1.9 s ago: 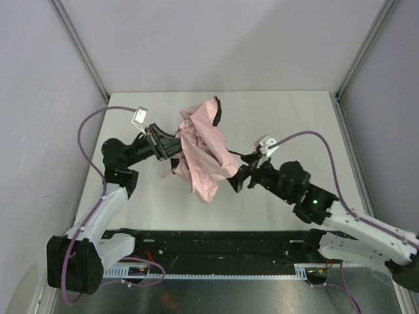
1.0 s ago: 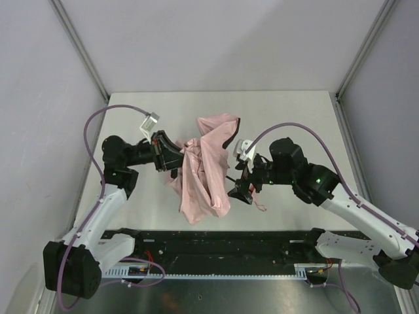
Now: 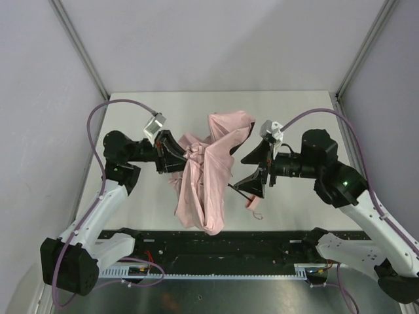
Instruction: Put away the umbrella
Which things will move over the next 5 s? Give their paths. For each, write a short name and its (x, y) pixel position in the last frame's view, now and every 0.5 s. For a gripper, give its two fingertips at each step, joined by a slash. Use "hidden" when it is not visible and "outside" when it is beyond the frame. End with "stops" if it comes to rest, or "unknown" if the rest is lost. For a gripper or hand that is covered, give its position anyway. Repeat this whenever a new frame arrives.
pink folding umbrella: (209, 171) (205, 184) (199, 192) (193, 199) (200, 202) (222, 171) (234, 167) (243, 174) (245, 163) (243, 146) (240, 132)
robot's left gripper: (198, 162)/(197, 165) (202, 170)/(201, 174) (205, 177)/(204, 180) (205, 179)/(204, 182) (209, 159)/(204, 180) (181, 127)/(190, 141) (212, 158)/(221, 167) (213, 171)/(214, 171) (181, 159)/(197, 170) (157, 153)/(178, 160) (147, 160)/(168, 165)
robot's right gripper: (233, 185)/(240, 162) (205, 185)/(211, 162) (195, 191)/(200, 169) (186, 198)/(185, 182) (196, 199)/(195, 190) (221, 167)/(225, 162) (231, 158)/(236, 153) (238, 169)/(239, 167) (245, 156)/(247, 153) (273, 101)/(282, 98) (226, 143)/(229, 137)

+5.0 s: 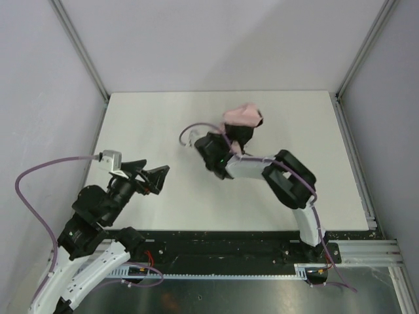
pink folding umbrella: (241, 131) (230, 152) (226, 164) (224, 166) (223, 168) (222, 169) (222, 170) (223, 175) (224, 176) (224, 178) (225, 180)
robot's left gripper: (147, 160)/(168, 165) (156, 169)/(173, 169) (168, 187)/(181, 177) (175, 194)/(182, 176) (186, 182)/(191, 166) (197, 176)/(199, 161) (199, 166)/(200, 163) (199, 175)/(202, 162) (204, 173)/(206, 161) (202, 177)/(205, 164) (204, 179)/(206, 166)
robot's right gripper: (228, 140)/(231, 134) (216, 170)/(218, 163) (208, 181)/(210, 174) (206, 182)/(208, 176) (204, 183)/(206, 178) (204, 183)/(206, 178) (205, 182)/(207, 177) (205, 187)/(206, 182) stops

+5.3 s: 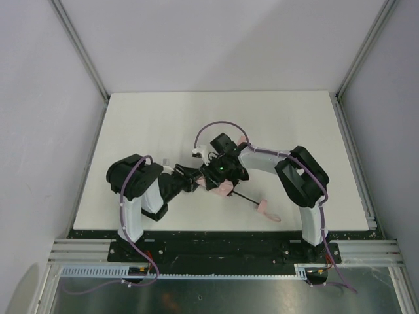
robot's left gripper: (205, 176)/(206, 170) (203, 176)/(204, 172) (203, 177)/(205, 173) (202, 177)/(204, 172) (200, 177)/(203, 172) (195, 176)/(202, 164) (180, 180)/(189, 165) (193, 181)/(199, 165) (199, 178)/(202, 167) (200, 176)/(202, 170) (200, 176)/(203, 171)
robot's right gripper: (207, 189)/(210, 184) (205, 191)/(212, 181) (206, 178)/(219, 160) (209, 195)/(215, 180) (208, 184)/(212, 177) (206, 182)/(209, 177) (204, 179)/(207, 175) (202, 178)/(204, 176) (201, 181)/(203, 179) (203, 180)/(205, 178) (204, 175)/(213, 164)

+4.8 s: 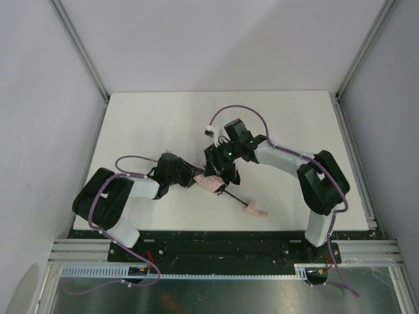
pink folding umbrella: (220, 182) (219, 183) (218, 182) (214, 181) (210, 179) (206, 178) (206, 179) (206, 179) (206, 179) (204, 178) (203, 176)
robot's left gripper: (200, 177)/(203, 171) (199, 177)/(202, 172) (197, 176)/(200, 171) (186, 177)/(199, 163) (179, 174)/(190, 160) (185, 178)/(194, 161) (187, 173)/(192, 164) stops
robot's right gripper: (205, 175)/(213, 167) (204, 194)/(212, 179) (207, 182)/(210, 178) (204, 179)/(207, 175) (199, 178)/(202, 175) (195, 179)/(198, 178) (195, 179)/(198, 178) (195, 169)/(205, 165) (193, 184)/(200, 169) (195, 179)/(199, 170) (196, 176)/(198, 171)

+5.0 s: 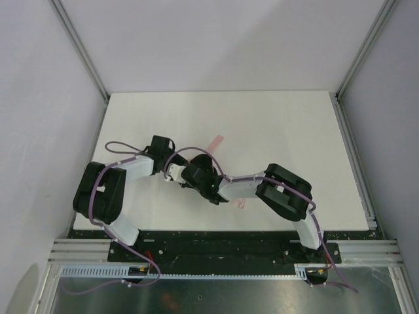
pink folding umbrella: (203, 176) (195, 178) (189, 180) (189, 183) (191, 184) (191, 184) (191, 184) (194, 184) stops
robot's left gripper: (185, 174)/(190, 165) (161, 172)/(170, 155) (161, 189)/(169, 171) (171, 189)/(178, 171) (170, 196)/(178, 178) (172, 186)/(180, 166) (174, 192)/(182, 173) (178, 185)/(184, 171) (180, 180)/(185, 171) (183, 179)/(187, 170) (184, 180)/(188, 171)
robot's right gripper: (196, 177)/(198, 172) (191, 184)/(193, 179) (183, 185)/(185, 180) (185, 187)/(187, 185) (187, 187)/(189, 186) (188, 187)/(189, 185) (187, 187)/(189, 186) (188, 186)/(189, 184) (188, 184)/(190, 183) (191, 186)/(202, 171) (185, 185)/(193, 167)

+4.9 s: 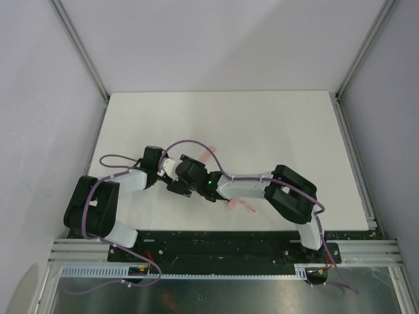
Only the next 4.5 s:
pink folding umbrella: (197, 183) (197, 183) (198, 182) (200, 185) (201, 187) (202, 188) (202, 188) (203, 186) (203, 186) (203, 189)
robot's right gripper: (183, 184)/(192, 165) (189, 179)/(193, 172) (188, 176)/(193, 170) (190, 180)/(193, 177) (187, 182)/(196, 176) (192, 193)/(202, 177) (195, 182)/(198, 178) (193, 180)/(196, 176) (193, 182)/(196, 181) (195, 182)/(198, 181)

